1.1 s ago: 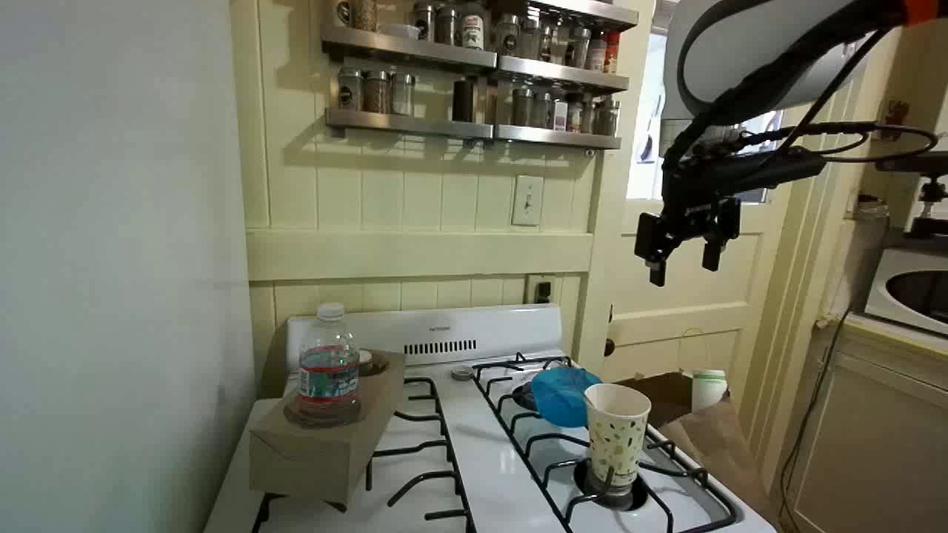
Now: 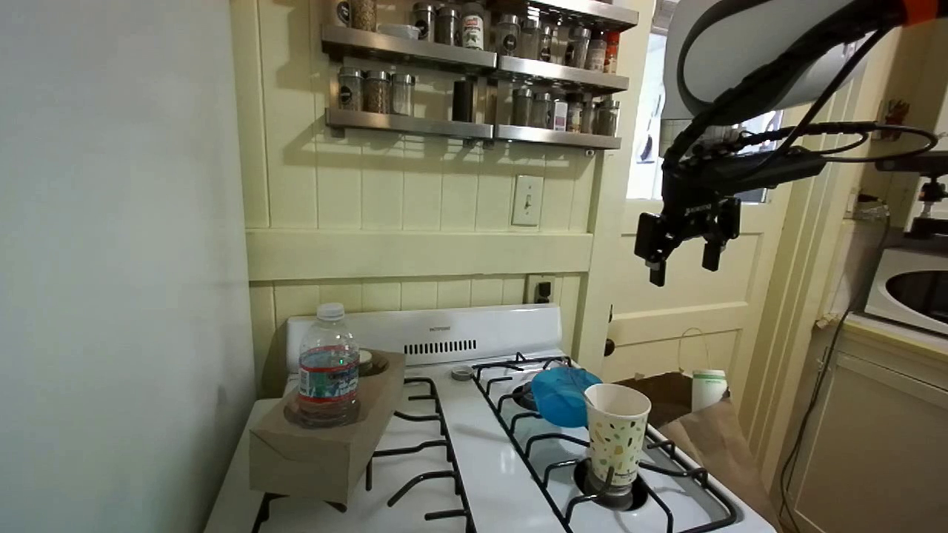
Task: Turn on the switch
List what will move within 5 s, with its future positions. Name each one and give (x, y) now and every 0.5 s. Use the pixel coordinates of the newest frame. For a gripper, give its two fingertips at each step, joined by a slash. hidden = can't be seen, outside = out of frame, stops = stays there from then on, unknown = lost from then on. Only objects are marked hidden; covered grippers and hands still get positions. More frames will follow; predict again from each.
gripper: (707, 269)/(659, 284) (693, 254)/(649, 270) (636, 209)/(607, 234) (600, 205)/(586, 238) (590, 186)/(578, 220) (562, 190)/(550, 227) (566, 199)/(555, 241) (572, 213)/(563, 255) (550, 190)/(550, 232) (557, 173)/(556, 216) (543, 178)/(540, 218)

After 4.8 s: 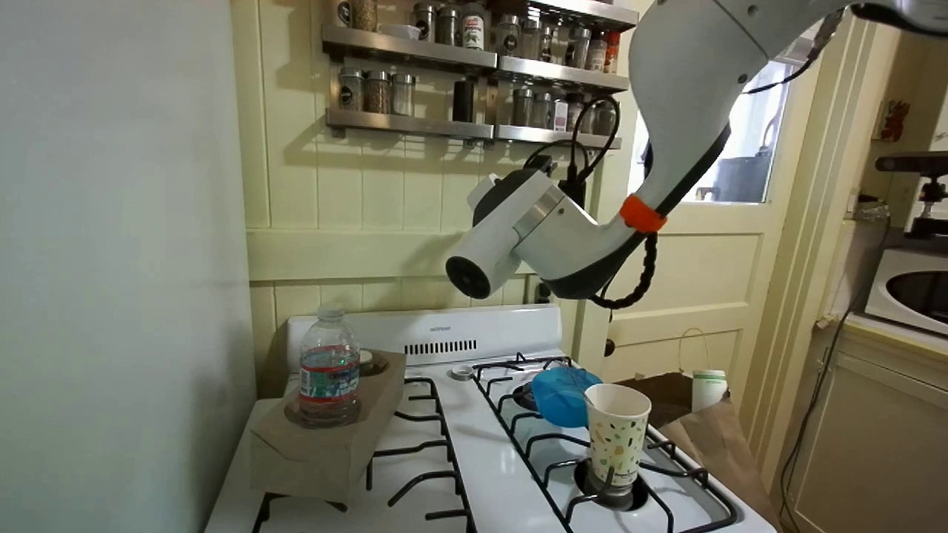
gripper: (549, 164)/(547, 206) (546, 188)/(540, 227) (529, 187)/(521, 224) (535, 185)/(529, 222) (537, 177)/(531, 214) (543, 173)/(537, 209) (540, 172)/(534, 207) (538, 171)/(531, 207) (536, 165)/(528, 200) (531, 153)/(522, 189) (510, 192)/(505, 232)

